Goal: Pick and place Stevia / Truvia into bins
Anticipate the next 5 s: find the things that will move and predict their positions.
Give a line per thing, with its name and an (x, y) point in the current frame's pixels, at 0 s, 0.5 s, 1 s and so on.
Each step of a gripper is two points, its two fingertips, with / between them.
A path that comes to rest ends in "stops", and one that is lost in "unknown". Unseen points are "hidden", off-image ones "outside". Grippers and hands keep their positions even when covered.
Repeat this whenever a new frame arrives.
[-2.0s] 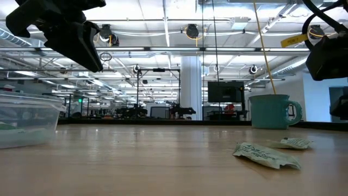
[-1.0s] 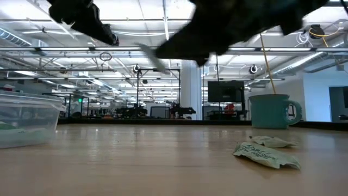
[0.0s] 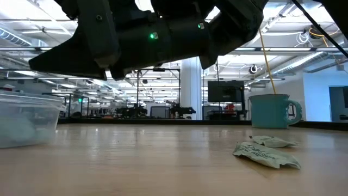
pale green sweetener packet: (15, 131) (5, 132) stops
pale green sweetener packet: (272, 142) (272, 142) (272, 142) (267, 142) (256, 141) (257, 141) (260, 141) (263, 142) (260, 142) stops
robot's right gripper: (35, 57)/(39, 59) (93, 67)/(96, 69) (246, 94)/(242, 97) (279, 147)/(279, 146) (252, 120)/(255, 122) (239, 133)/(244, 137) (245, 121)/(248, 126) (257, 132)/(260, 136) (254, 137)/(256, 140) (249, 143)/(250, 144) (213, 101)/(213, 101)

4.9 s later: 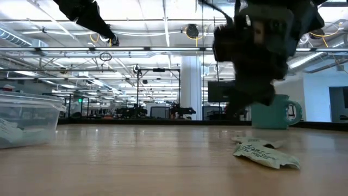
pale green sweetener packet: (258, 143) (258, 143) (258, 143) (257, 142) (254, 142) (230, 119) (146, 76) (55, 69) (23, 128) stops
robot's left gripper: (115, 37)/(114, 38) (115, 40)/(116, 40) (115, 40)/(115, 40) (115, 40)/(116, 40) (116, 41)/(116, 42) (117, 43)/(117, 44) (117, 42)/(118, 43) (112, 30)/(115, 33) (114, 34)/(116, 37) (115, 40)/(118, 41) (123, 45)/(124, 45)
robot's right gripper: (226, 117)/(226, 117) (226, 101)/(226, 104) (248, 110)/(238, 113) (248, 139)/(234, 138) (245, 158)/(234, 150) (230, 143)/(226, 141) (139, 53)/(140, 55) (20, 53)/(27, 54) (9, 66)/(28, 66) (86, 40)/(94, 44) outside

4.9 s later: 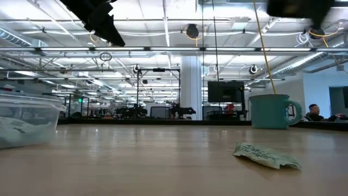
pale green sweetener packet: hidden hidden hidden hidden (201, 74) (58, 51) (18, 94) (10, 119) stops
pale green sweetener packet: (266, 156) (266, 156) (266, 156) (266, 156) (266, 156) (266, 156) (266, 156) (266, 156) (263, 155) (259, 153) (254, 151)
robot's left gripper: (123, 45)/(124, 45) (117, 51)/(118, 51) (115, 52)/(116, 53) (115, 52)/(117, 52) (119, 49)/(121, 49) (118, 48)/(120, 49) (118, 49)/(120, 50) (117, 54)/(118, 54) stops
robot's right gripper: outside/(296, 24) outside outside outside (202, 96)/(202, 96) (54, 63)/(54, 63) (16, 67)/(24, 69) (74, 63)/(78, 65) (241, 107)/(217, 111) (258, 170)/(236, 161) (229, 157)/(226, 156)

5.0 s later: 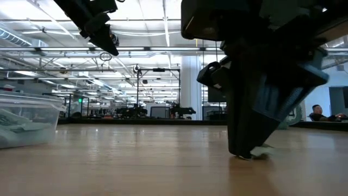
pale green sweetener packet: (254, 151) (144, 91) (47, 47) (13, 73) (7, 120) stops
robot's left gripper: (116, 54)/(118, 55) (119, 51)/(121, 52) (115, 39)/(117, 39) (118, 35)/(120, 35) (111, 30)/(112, 30) (69, 35)/(68, 33) (65, 33)/(64, 30) (59, 16)/(57, 11) (76, 21)/(73, 16) (79, 46)/(73, 41) (83, 53)/(78, 49)
robot's right gripper: (229, 157)/(226, 156) (83, 51)/(83, 51) (44, 31)/(44, 32) (15, 49)/(20, 52) outside/(54, 4) outside outside outside outside outside/(295, 10) (308, 29)/(295, 38)

